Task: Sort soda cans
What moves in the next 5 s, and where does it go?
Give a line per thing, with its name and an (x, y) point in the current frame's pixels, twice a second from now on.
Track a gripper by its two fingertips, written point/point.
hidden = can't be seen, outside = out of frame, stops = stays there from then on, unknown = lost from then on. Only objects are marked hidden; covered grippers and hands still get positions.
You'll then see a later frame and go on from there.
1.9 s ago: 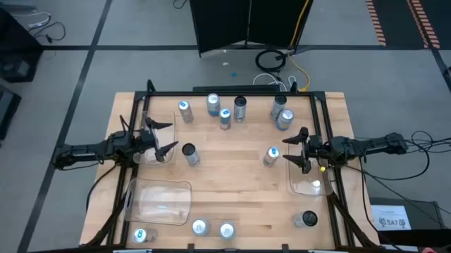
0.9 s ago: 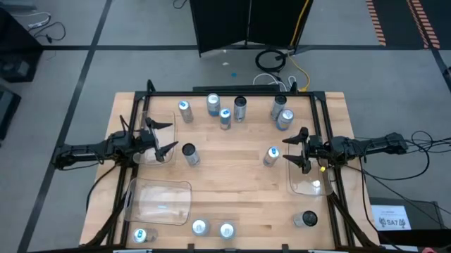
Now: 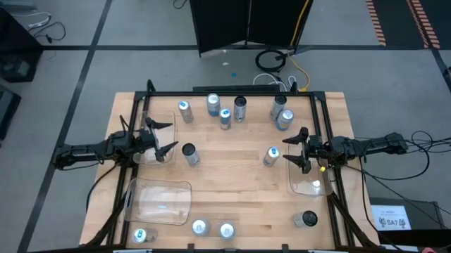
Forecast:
robot's left gripper: (173, 125)/(178, 142) (173, 125)/(178, 142) (173, 125)/(178, 142) (173, 125)/(178, 142) (175, 127)/(177, 140) (175, 128)/(177, 139) (174, 127)/(177, 136) (168, 119)/(174, 127) (160, 114)/(169, 121) (143, 107)/(157, 109) (134, 109)/(149, 111)

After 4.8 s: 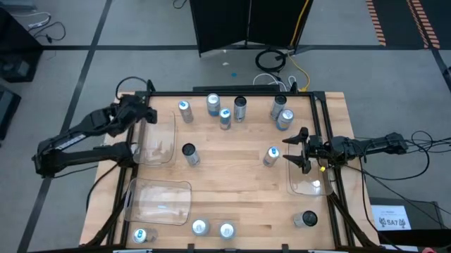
clear plastic bin: (156, 138) (156, 138) (156, 138) (156, 138) (156, 138) (157, 134) (154, 122) (155, 109) (182, 108) (222, 126) (238, 144)
robot's left gripper: (136, 105)/(151, 108) (130, 114)/(145, 115) (135, 124)/(149, 124) (139, 126)/(146, 126) (142, 126)/(143, 126) (137, 119)/(137, 119) (131, 107)/(131, 107) (131, 88)/(131, 88) (170, 82)/(170, 82) (213, 97)/(213, 97) (225, 120)/(225, 120)

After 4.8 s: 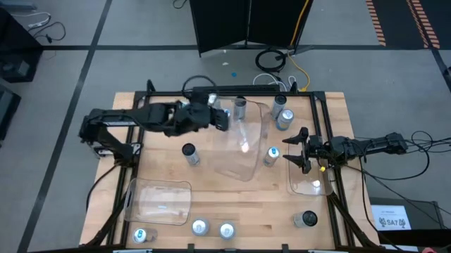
clear plastic bin: (240, 139) (234, 151) (232, 155) (232, 154) (233, 155) (235, 157) (238, 158) (243, 161) (246, 163) (248, 165) (249, 165)
robot's left gripper: (224, 111)/(224, 111) (215, 129)/(215, 129) (212, 139)/(212, 139) (213, 138)/(213, 138) (215, 141)/(215, 141) (216, 140)/(216, 140) (222, 140)/(222, 140) (228, 145)/(228, 145) (228, 150)/(228, 150) (228, 150)/(232, 150) (227, 135)/(232, 136)

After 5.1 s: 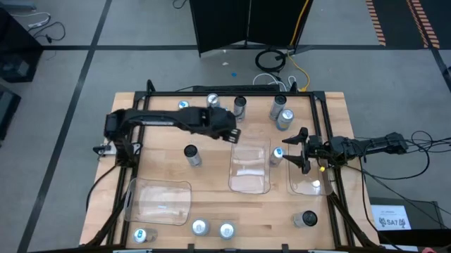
slim silver can with blue tab: (276, 157) (276, 157) (276, 157) (276, 157) (276, 157) (276, 157) (276, 157) (276, 157) (276, 157) (278, 145) (279, 131)
robot's left gripper: (221, 129)/(227, 131) (201, 119)/(207, 120) (192, 124)/(197, 127) (191, 130)/(196, 134) (192, 128)/(196, 134) (209, 140)/(212, 146) (193, 137)/(195, 142) stops
robot's right gripper: (282, 155)/(282, 141) (282, 155)/(282, 141) (282, 155)/(282, 141) (285, 148)/(283, 140) (299, 120)/(299, 114) (287, 132)/(297, 121) (286, 147)/(292, 134) (276, 156)/(282, 143) (276, 160)/(281, 147) (278, 159)/(281, 150) (280, 133)/(286, 124)

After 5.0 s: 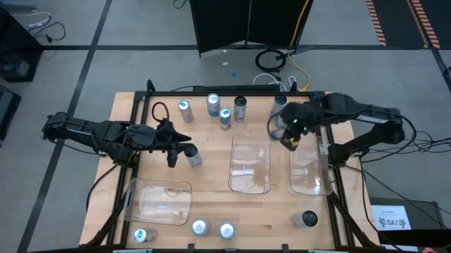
slim silver can with blue tab: (279, 131) hidden (239, 138) hidden hidden hidden (240, 145) stops
robot's right gripper: (282, 134)/(288, 126) (256, 144)/(259, 133) (242, 144)/(245, 135) (240, 149)/(243, 139) (239, 149)/(244, 138) (243, 145)/(249, 135) (250, 147)/(256, 134) (237, 141)/(241, 130) (234, 131)/(239, 120) (234, 136)/(239, 121) (233, 136)/(239, 121)

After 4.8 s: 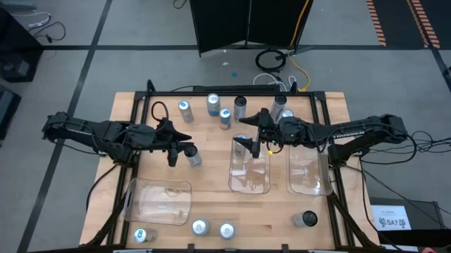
silver can with black top: (193, 155) (193, 155) (193, 155) (193, 155) (193, 155) (198, 136) (237, 128) (276, 120) (296, 122) (299, 130) (293, 134)
robot's left gripper: (192, 138)/(194, 143) (192, 138)/(194, 143) (192, 140)/(194, 145) (192, 141)/(194, 146) (192, 141)/(194, 146) (183, 136)/(184, 140) (180, 136)/(181, 140) (180, 134)/(182, 139) (179, 130)/(181, 134) stops
robot's right gripper: (233, 137)/(239, 120) (216, 151)/(220, 134) (192, 160)/(195, 143) (187, 160)/(191, 143) (188, 155)/(190, 145) (194, 132)/(198, 122) (226, 116)/(231, 106) (278, 109)/(285, 102) (297, 118)/(307, 114) (297, 124)/(308, 120) (286, 132)/(297, 130)

